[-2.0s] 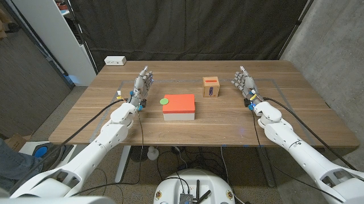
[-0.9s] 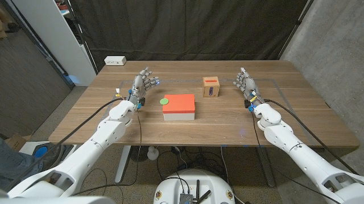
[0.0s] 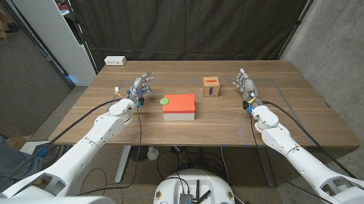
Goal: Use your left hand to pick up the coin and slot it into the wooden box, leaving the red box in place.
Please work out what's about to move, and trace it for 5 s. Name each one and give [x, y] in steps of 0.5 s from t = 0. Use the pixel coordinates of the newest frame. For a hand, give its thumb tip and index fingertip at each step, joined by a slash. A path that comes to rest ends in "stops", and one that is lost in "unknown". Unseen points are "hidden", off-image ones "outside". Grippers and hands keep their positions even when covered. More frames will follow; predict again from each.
left robot hand: [151, 73]/[154, 79] [151, 76]/[153, 80] [152, 81]/[153, 85] [151, 86]/[152, 89] [150, 90]/[151, 93] [149, 93]/[150, 98] [151, 95]/[152, 100] [153, 97]/[155, 102] [155, 99]/[157, 104] [157, 99]/[160, 103] [160, 99]/[162, 103]
right robot hand: [241, 69]/[238, 74] [241, 69]/[238, 74] [245, 69]/[243, 74] [248, 69]/[246, 74] [250, 69]/[247, 74] [251, 70]/[248, 74] [251, 71]/[248, 75] [250, 73]/[247, 78] [249, 74]/[247, 79] stops

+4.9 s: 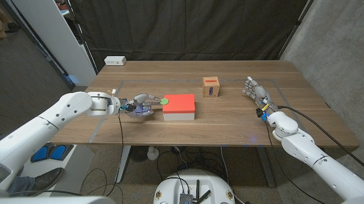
green coin: [164, 101] [165, 101] [165, 101] [166, 102] [167, 102] [167, 102] [166, 100] [166, 94] [165, 89] [165, 83] [169, 77]
left robot hand: [160, 99]/[162, 103] [161, 100]/[163, 103] [162, 100]/[164, 103] [163, 101]/[165, 103] [164, 102]/[166, 104] [164, 102]/[165, 104] [164, 100]/[165, 102] [163, 95]/[164, 96] [162, 90]/[163, 91] [162, 84]/[163, 85] [166, 77]/[168, 78]

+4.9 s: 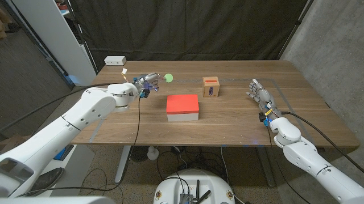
green coin: [168, 78] [173, 73] [181, 68] [188, 65] [195, 63] [201, 62] [206, 63] [208, 63] hidden hidden hidden
left robot hand: [165, 78]/[167, 79] [170, 73]/[172, 74] [177, 67]/[179, 69] [185, 64]/[186, 65] [193, 60]/[194, 63] [200, 60]/[199, 62] [205, 61]/[203, 62] [208, 63]/[206, 63] [209, 67]/[208, 67] [210, 70]/[208, 69] [210, 73]/[209, 71]
right robot hand: [254, 79]/[251, 83] [255, 79]/[252, 83] [257, 80]/[253, 83] [257, 80]/[254, 84] [259, 81]/[255, 84] [260, 81]/[256, 85] [262, 82]/[258, 85] [263, 82]/[259, 86] stops

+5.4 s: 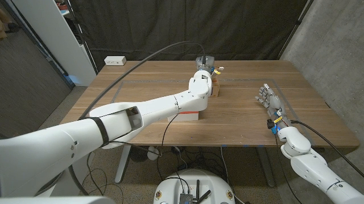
robot's left hand: [211, 73] [211, 75] [211, 75] [212, 76] [212, 76] [212, 76] [212, 77] [212, 79] [212, 81] stops

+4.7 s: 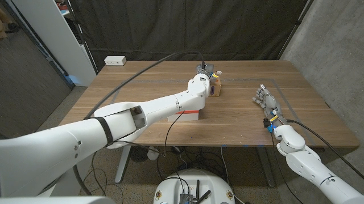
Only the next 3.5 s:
left robot hand: [212, 79]/[212, 77] [213, 78]/[212, 76] [213, 77]/[213, 74] [214, 75]/[214, 71] [212, 69]/[211, 65] [206, 65]/[203, 60] [198, 64]/[195, 59] [190, 65]/[184, 59]
right robot hand: [262, 84]/[258, 89] [261, 84]/[258, 88] [261, 84]/[258, 88] [262, 83]/[258, 87] [261, 82]/[258, 86] [259, 80]/[256, 84] [257, 78]/[254, 82] [252, 76]/[249, 80]

